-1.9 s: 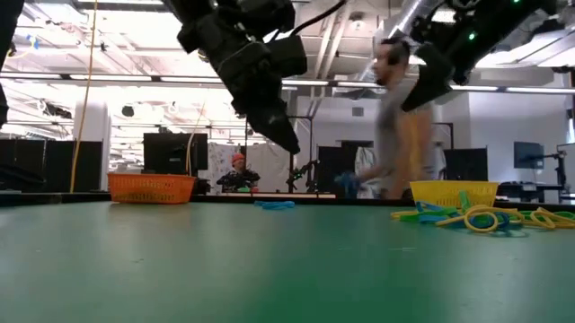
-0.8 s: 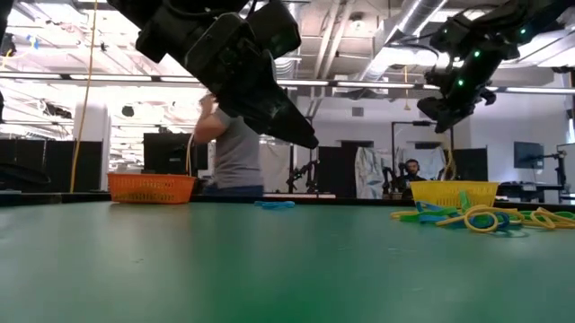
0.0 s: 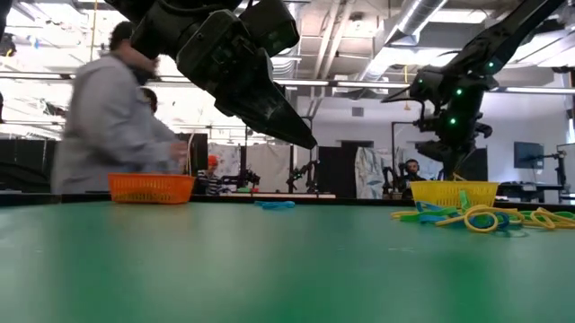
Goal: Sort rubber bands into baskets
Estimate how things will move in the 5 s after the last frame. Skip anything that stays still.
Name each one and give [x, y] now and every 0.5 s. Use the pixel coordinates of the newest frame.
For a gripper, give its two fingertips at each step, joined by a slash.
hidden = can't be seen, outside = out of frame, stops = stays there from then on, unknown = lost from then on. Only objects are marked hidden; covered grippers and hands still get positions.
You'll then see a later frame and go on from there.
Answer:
blue rubber band: [278, 205] [278, 205] [278, 205] [278, 205] [278, 205] [278, 205] [278, 205] [279, 205] [283, 203] [312, 165] [330, 134]
robot's left gripper: [313, 144]/[308, 135] [313, 144]/[308, 135] [313, 144]/[309, 136] [299, 153]/[302, 158] [281, 168]/[286, 174] [266, 165]/[273, 165] [269, 188]/[275, 186] [274, 210]/[280, 210] [281, 208]/[281, 208] [313, 158]/[313, 158] [323, 134]/[323, 134]
robot's right gripper: [449, 173]/[450, 172] [446, 181]/[456, 177] [435, 168]/[450, 163] [405, 132]/[417, 136] [360, 124]/[369, 127] [348, 158]/[356, 157] [344, 151]/[352, 151] [344, 151]/[353, 151] [345, 152]/[353, 152] [340, 139]/[344, 138] [341, 125]/[338, 123]

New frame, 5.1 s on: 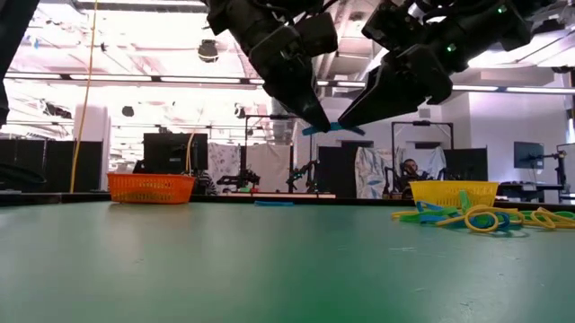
blue rubber band: [333, 129] [336, 128] [334, 124] [348, 134] [473, 78] hidden hidden hidden hidden hidden hidden
robot's left gripper: [326, 129]/[326, 129] [328, 125]/[328, 125] [328, 117]/[328, 117] [325, 120]/[324, 117] [324, 139]/[319, 134] [326, 165]/[321, 162] [326, 165]/[321, 162] [326, 164]/[320, 162] [326, 165]/[321, 163] [319, 157]/[320, 157] [274, 124]/[279, 126]
robot's right gripper: [341, 125]/[338, 123] [344, 129]/[342, 129] [345, 132]/[344, 132] [354, 140]/[354, 140] [467, 94]/[466, 94] outside outside outside outside [537, 87]/[521, 99] [418, 112]/[415, 108]

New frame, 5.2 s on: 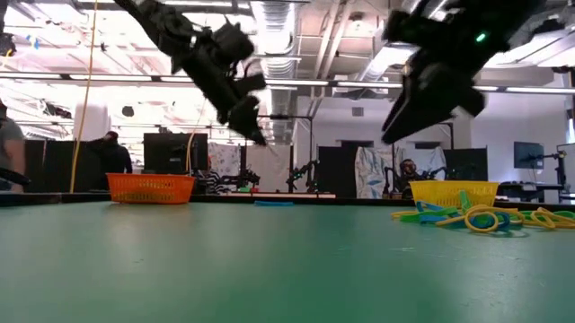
blue rubber band: [274, 204] [274, 204] [274, 204] [272, 203] [283, 176] [298, 143] [309, 120] [314, 114] [341, 123] [397, 121] [535, 85]
robot's left gripper: [263, 143]/[267, 143] [257, 181]/[261, 181] [261, 205]/[264, 204] [262, 207]/[262, 207] [272, 172]/[272, 172] [294, 127]/[294, 127] [304, 117]/[304, 117] [308, 111]/[308, 111] [305, 113]/[305, 113] [306, 118]/[303, 115] [333, 135]/[329, 133]
robot's right gripper: [390, 137]/[389, 128] [367, 170]/[367, 158] [368, 169]/[367, 157] [367, 168]/[366, 157] [360, 158]/[364, 145] [338, 128]/[345, 116] [324, 127]/[332, 121] [324, 127]/[329, 123] [329, 128]/[329, 127] [385, 130]/[384, 130] outside

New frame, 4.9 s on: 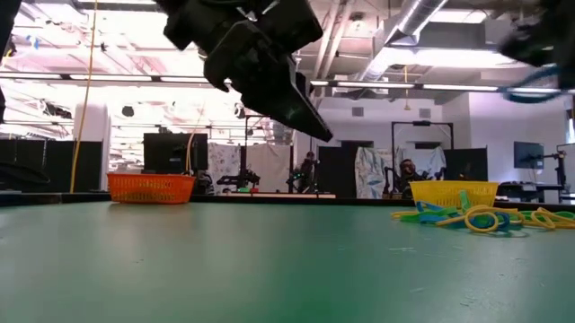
robot's left gripper: [328, 136]/[323, 133] [332, 140]/[328, 137] [332, 137]/[327, 134] [331, 136]/[327, 133] [331, 137]/[327, 133] [332, 137]/[327, 133] [333, 137]/[330, 135] [345, 126]/[347, 124] [365, 162]/[367, 162] [399, 215]/[402, 217] [400, 217]/[400, 218]
robot's right gripper: [540, 91]/[539, 91] outside outside outside outside outside [541, 49]/[519, 68] outside [410, 19]/[420, 17] [412, 25]/[421, 22] [413, 24]/[422, 21]

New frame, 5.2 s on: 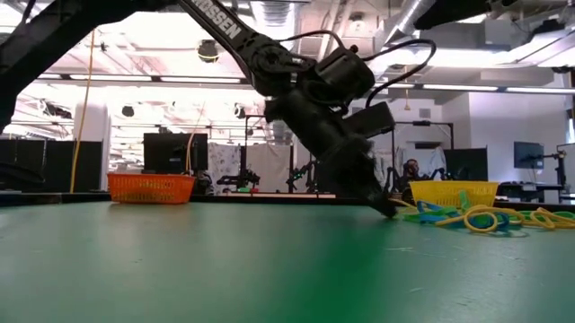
yellow rubber band: [409, 210] [381, 179] [352, 135] [359, 124] [366, 114] [367, 109] [368, 111] [380, 128] [391, 145] [426, 154] [451, 157]
robot's left gripper: [395, 214]/[395, 214] [362, 150]/[362, 150] [359, 85]/[359, 85] [364, 73]/[364, 73] [369, 66]/[369, 66] [371, 64]/[371, 64] [364, 71]/[364, 71] [316, 125]/[314, 121] [304, 185]/[300, 185] [311, 189]/[306, 191] [311, 188]/[307, 191]
robot's right gripper: [413, 25]/[423, 23] [423, 40]/[429, 40] [413, 69]/[421, 67] [376, 96]/[384, 96] [358, 98]/[363, 104] [362, 105]/[362, 105] [363, 106]/[363, 106] [368, 122]/[368, 122] [372, 130]/[372, 130] [420, 132]/[420, 132] [443, 140]/[443, 140]

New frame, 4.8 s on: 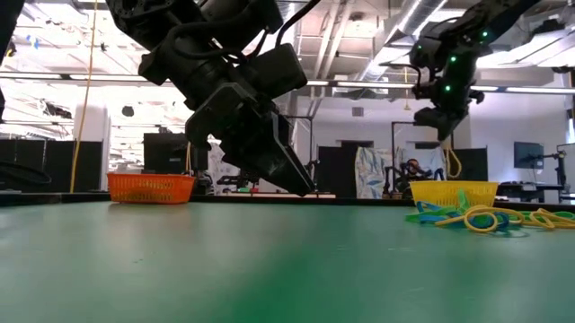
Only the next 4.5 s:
robot's left gripper: [311, 188]/[307, 191] [311, 188]/[307, 190] [310, 189]/[305, 191] [310, 188]/[306, 190] [311, 187]/[307, 189] [321, 177]/[318, 178] stops
robot's right gripper: [440, 138]/[440, 138] [447, 163]/[448, 163] [453, 181]/[455, 180] [444, 160]/[456, 156] [433, 126]/[441, 128] [445, 108]/[441, 114] [455, 155]/[444, 153] [473, 192]/[458, 186] [477, 215]/[461, 207] [465, 199]/[465, 199]

